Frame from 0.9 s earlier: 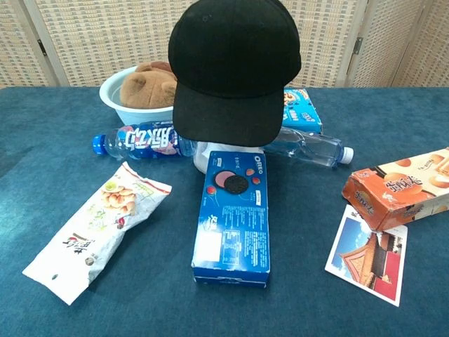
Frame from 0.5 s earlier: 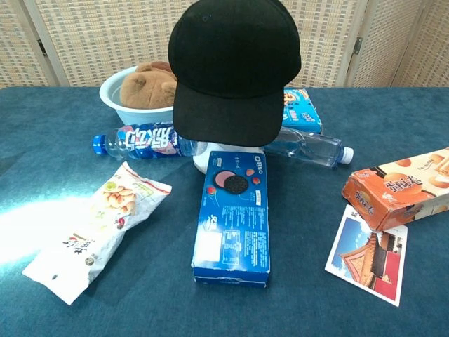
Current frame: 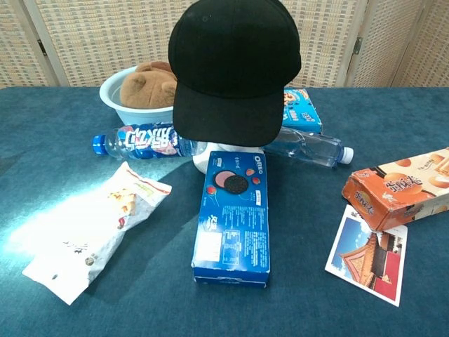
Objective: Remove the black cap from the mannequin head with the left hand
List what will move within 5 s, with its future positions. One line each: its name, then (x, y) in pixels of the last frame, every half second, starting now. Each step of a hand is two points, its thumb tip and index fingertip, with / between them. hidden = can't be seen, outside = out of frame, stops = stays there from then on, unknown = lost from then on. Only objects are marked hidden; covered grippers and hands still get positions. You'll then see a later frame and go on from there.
black baseball cap: (234, 70) (234, 70) (234, 70) (234, 70) (234, 70) (234, 70) (238, 70) (235, 65) (234, 51) (233, 37) (231, 28)
five-fingered robot hand: outside (0, 144)/(20, 88) (82, 176)/(122, 123) (153, 159)/(179, 115) (184, 150)/(206, 109) (199, 147)/(214, 110) (211, 149)/(226, 111) (220, 139)/(229, 101) (208, 99)/(213, 73) (201, 65)/(200, 50) (202, 19)/(194, 9)

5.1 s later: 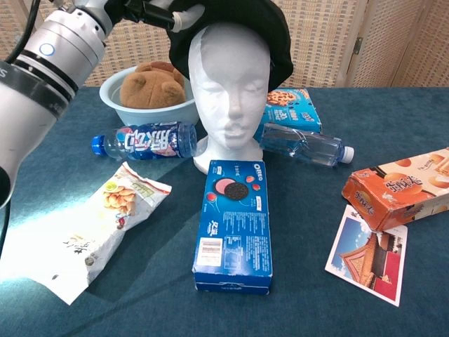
black baseball cap: (230, 26) (214, 19) (161, 11) (101, 14) (57, 42) (42, 74) (42, 107) (41, 122) (39, 134) (32, 144) (32, 149)
five-fingered robot hand: (203, 8)/(193, 0) outside outside outside outside (12, 36)/(0, 18) (26, 77)/(17, 61) (33, 130)/(31, 118) (28, 169)/(31, 157) (9, 195)/(14, 175) (7, 202)/(9, 177)

